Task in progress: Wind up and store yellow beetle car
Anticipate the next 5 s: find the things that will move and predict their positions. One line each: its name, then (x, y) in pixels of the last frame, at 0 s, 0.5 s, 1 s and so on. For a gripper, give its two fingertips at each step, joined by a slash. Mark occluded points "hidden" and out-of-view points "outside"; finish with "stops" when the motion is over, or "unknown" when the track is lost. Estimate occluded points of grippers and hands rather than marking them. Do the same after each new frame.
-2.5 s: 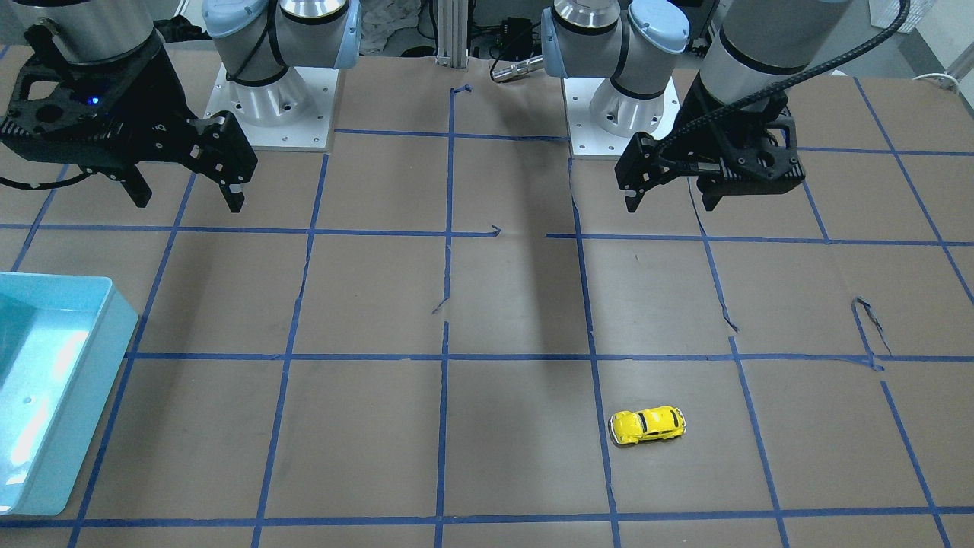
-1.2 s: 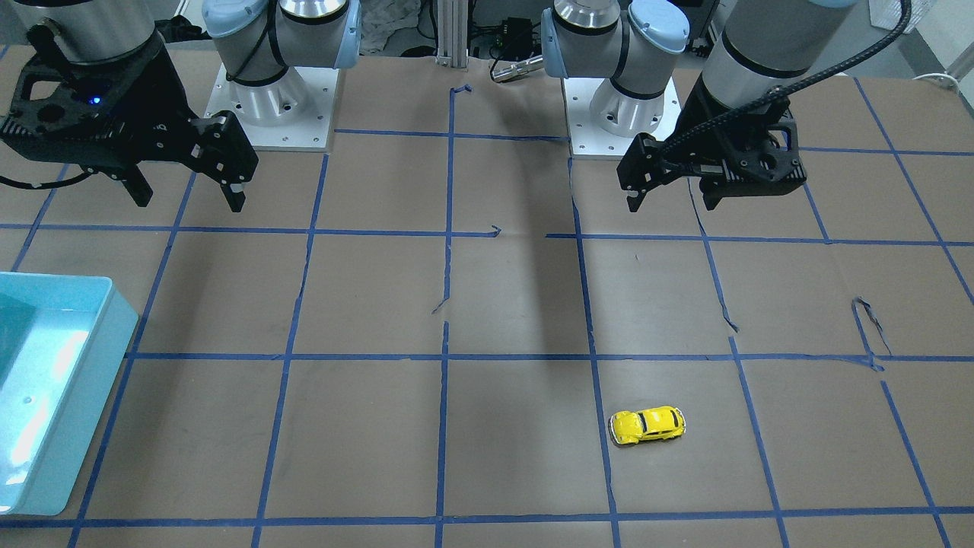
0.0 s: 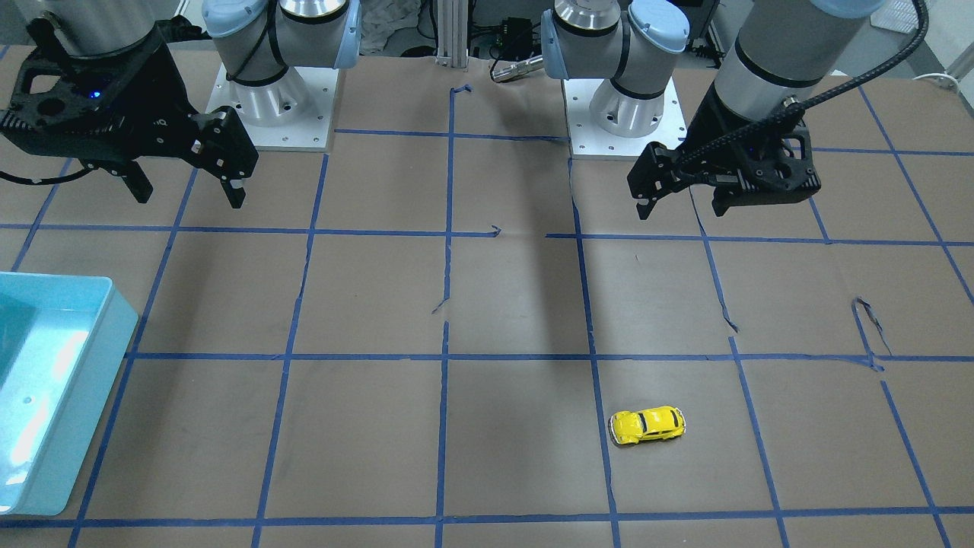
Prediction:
robot's left gripper: (711, 212)/(642, 216) (712, 214)/(644, 218) (712, 222)/(644, 224) (719, 241)/(653, 250) (725, 251)/(682, 288) (706, 288)/(690, 341) (682, 349)/(678, 406) (663, 385)/(669, 443) (649, 388)/(659, 445) (647, 389)/(658, 444) (647, 404)/(653, 435)

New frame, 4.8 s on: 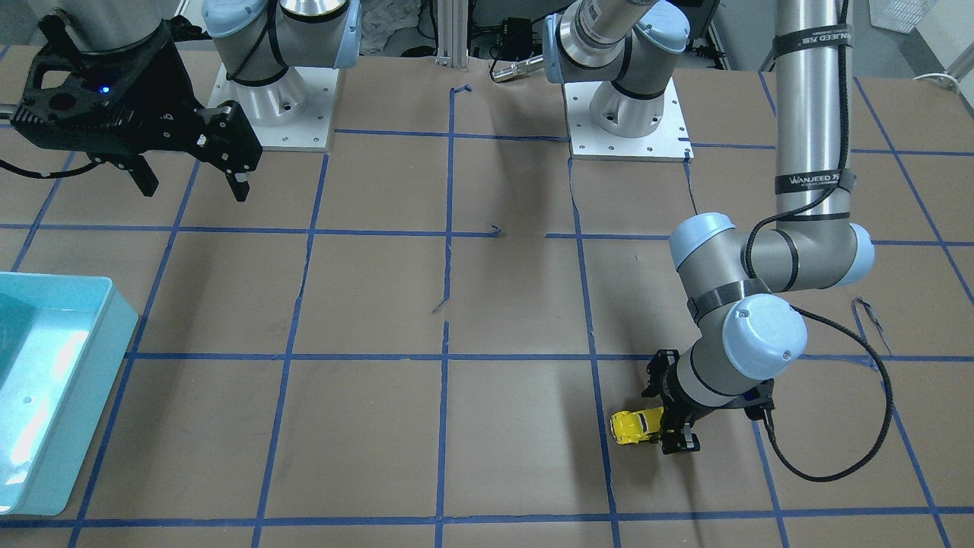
yellow beetle toy car: (647, 425) (615, 420) (583, 416) (562, 414) (577, 419) (591, 424) (608, 428) (629, 429) (649, 429) (666, 428) (683, 428)
robot's left gripper: (646, 395)/(656, 441) (646, 408)/(652, 435) (603, 407)/(608, 435) (551, 399)/(553, 426) (563, 403)/(564, 430) (585, 409)/(588, 437) (608, 416)/(613, 444) (624, 416)/(629, 444) (648, 416)/(653, 443) (670, 416)/(674, 442) (689, 416)/(694, 443)

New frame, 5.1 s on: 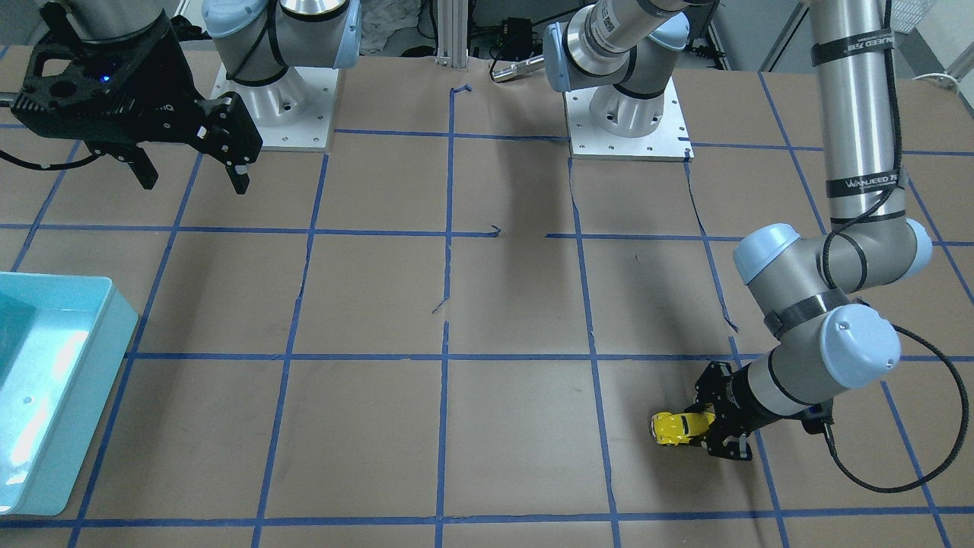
yellow beetle toy car: (686, 428) (657, 427) (598, 428) (457, 428) (335, 428) (328, 428) (320, 428) stops
robot's left gripper: (692, 415)/(697, 443) (696, 407)/(705, 450) (713, 381)/(710, 437) (775, 333)/(739, 377) (818, 274)/(757, 302) (804, 253)/(735, 267) (726, 241)/(653, 234) (708, 223)/(637, 214) (721, 210)/(650, 205) stops
robot's right gripper: (241, 188)/(156, 184) (240, 188)/(156, 184) (242, 189)/(158, 184) (242, 188)/(158, 183) (242, 187)/(157, 182) (247, 183)/(161, 194) (266, 235)/(190, 271) (308, 344)/(272, 407) (321, 386)/(312, 449) (324, 384)/(320, 443) (327, 398)/(322, 454)

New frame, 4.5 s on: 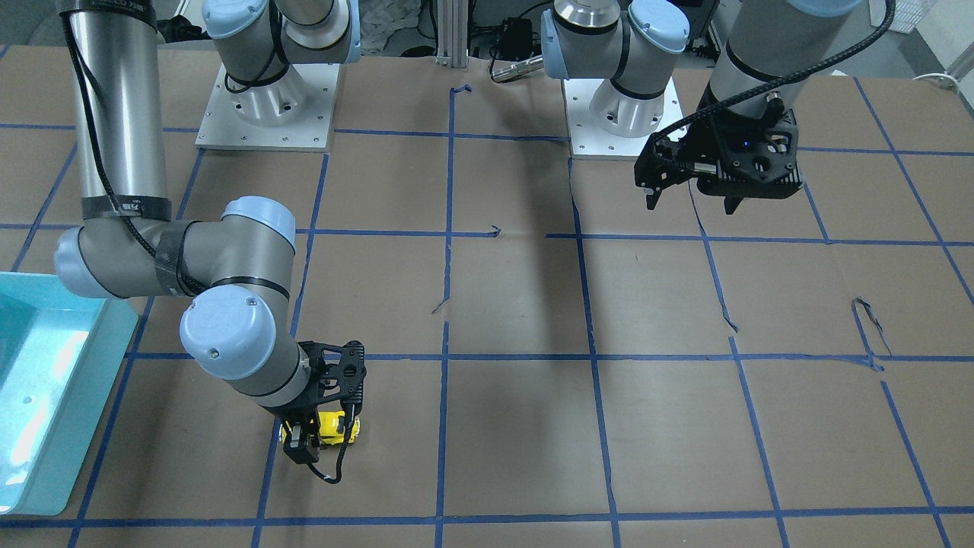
yellow beetle toy car: (320, 428) (317, 427) (315, 425) hidden hidden hidden hidden hidden hidden (23, 403) (23, 403)
robot's right gripper: (324, 384)/(320, 443) (328, 400)/(323, 455) (323, 409)/(319, 440) (288, 403)/(280, 436) (133, 388)/(112, 424) outside outside (13, 392)/outside (23, 353)/outside (152, 309)/(103, 371) (280, 265)/(218, 314)

